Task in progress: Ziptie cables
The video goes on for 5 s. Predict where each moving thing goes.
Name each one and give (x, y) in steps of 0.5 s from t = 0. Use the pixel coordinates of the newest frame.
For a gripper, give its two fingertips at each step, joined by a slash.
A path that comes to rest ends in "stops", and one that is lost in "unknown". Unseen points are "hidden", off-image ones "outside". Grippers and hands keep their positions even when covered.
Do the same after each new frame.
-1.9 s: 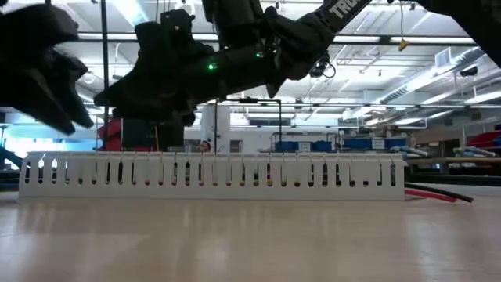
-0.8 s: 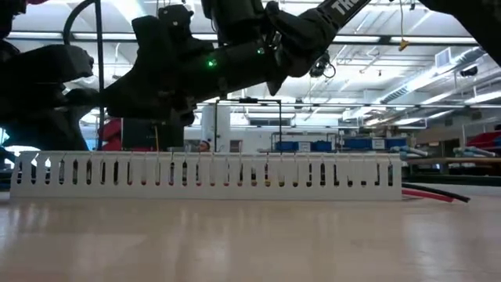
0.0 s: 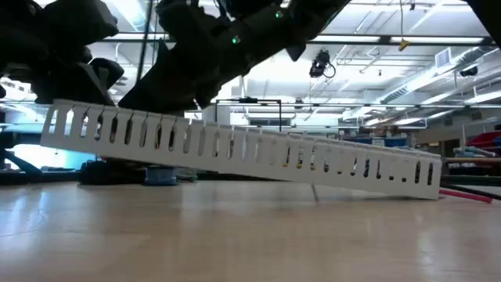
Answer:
white slotted cable duct: (240, 150) (244, 147) (244, 147) (245, 144) (246, 143) (246, 142) (248, 143) (243, 146) (227, 163) (214, 177) (214, 177)
black zip tie: (143, 56) (149, 53) (150, 53) (154, 52) (157, 52) (157, 52) (161, 53) (168, 80) (154, 95) (143, 107) (143, 107)
red cable: (288, 164) (292, 163) (292, 163) (294, 161) (296, 160) (297, 160) (300, 160) (297, 163) (288, 176) (282, 186) (282, 186)
black cable: (297, 161) (301, 159) (301, 159) (304, 157) (305, 156) (306, 156) (309, 156) (306, 159) (298, 171) (291, 180) (291, 180)
left gripper: (114, 115)/(121, 114) (117, 110)/(124, 108) (117, 110)/(124, 108) (116, 105)/(123, 103) (115, 102)/(123, 100) (115, 101)/(123, 99) (114, 102)/(122, 100) (108, 108)/(116, 107) (92, 137)/(108, 135) (88, 140)/(109, 137) (133, 57)/(149, 53)
right gripper: (118, 103)/(121, 107) (129, 89)/(134, 96) (132, 90)/(136, 97) (136, 94)/(140, 100) (140, 97)/(144, 102) (143, 98)/(147, 103) (151, 100)/(155, 105) (158, 103)/(163, 107) (292, 103)/(297, 104) (404, 107)/(408, 107) (417, 128)/(422, 129)

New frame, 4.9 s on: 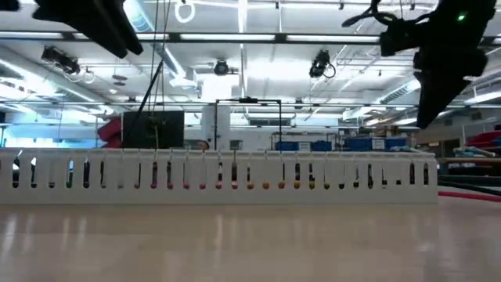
left gripper: (123, 56)/(140, 52) (175, 61)/(184, 56) (214, 68)/(217, 66) (212, 71)/(215, 69) (210, 74)/(213, 72) (208, 78)/(211, 74) (208, 78)/(211, 75) (208, 78)/(211, 75) (206, 78)/(209, 75) (198, 65)/(201, 62) (193, 58)/(196, 54)
right gripper: (419, 128)/(423, 128) (410, 130)/(416, 131) (407, 138)/(412, 138) (407, 152)/(412, 152) (407, 166)/(413, 166) (407, 180)/(413, 180) (406, 180)/(412, 180) (404, 180)/(411, 180) (384, 166)/(390, 166) (357, 154)/(364, 155) (348, 164)/(357, 165)

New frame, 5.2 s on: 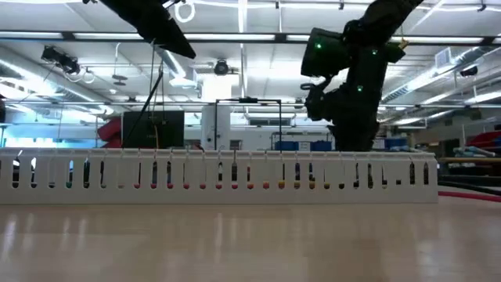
right gripper: (347, 172)/(356, 172) (345, 178)/(355, 178) (344, 182)/(354, 182) (345, 183)/(354, 183) (346, 182)/(354, 182) (347, 181)/(352, 181) (346, 181)/(351, 181) (349, 184)/(355, 184) stops

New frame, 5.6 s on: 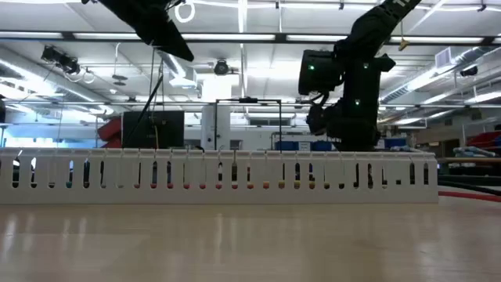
right gripper: (350, 183)/(355, 183) (350, 183)/(355, 183) (350, 183)/(355, 183) (350, 183)/(355, 183) (342, 174)/(348, 174) (334, 166)/(341, 166) (326, 158)/(333, 158) (328, 165)/(337, 165) (329, 176)/(338, 176) (333, 182)/(340, 182) (335, 183)/(340, 183)

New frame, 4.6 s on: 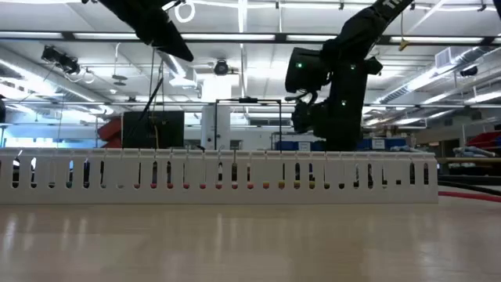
left gripper: (190, 62)/(193, 58) (190, 62)/(193, 58) (190, 62)/(193, 58) (190, 62)/(193, 58) (190, 62)/(193, 58) (190, 62)/(193, 58) (190, 62)/(193, 58) (190, 62)/(193, 58) (194, 57)/(197, 53) (199, 49)/(203, 45) (199, 49)/(203, 45)
right gripper: (334, 183)/(341, 183) (335, 183)/(340, 183) (335, 182)/(340, 182) (333, 181)/(338, 181) (330, 175)/(334, 175) (328, 176)/(332, 176) (326, 179)/(330, 179) (326, 181)/(330, 181) (323, 178)/(328, 178) (322, 177)/(328, 177) (325, 182)/(331, 182)

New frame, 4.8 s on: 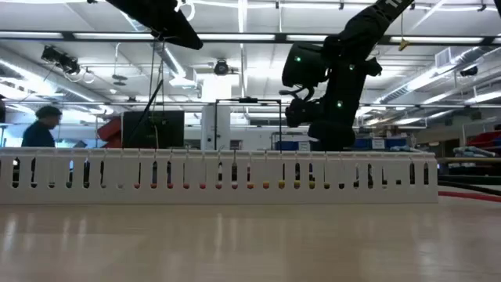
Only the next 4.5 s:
left gripper: (199, 49)/(203, 45) (199, 50)/(202, 45) (198, 50)/(202, 46) (198, 50)/(202, 46) (197, 51)/(201, 47) (192, 60)/(196, 55) (201, 61)/(205, 56) (210, 62)/(214, 58) (209, 65)/(213, 61) (208, 66)/(212, 63)
right gripper: (325, 183)/(331, 183) (326, 182)/(331, 182) (327, 181)/(332, 181) (327, 181)/(332, 181) (325, 180)/(330, 180) (319, 173)/(324, 173) (319, 172)/(324, 172) (319, 172)/(324, 172) (319, 172)/(327, 172) (319, 170)/(334, 172)

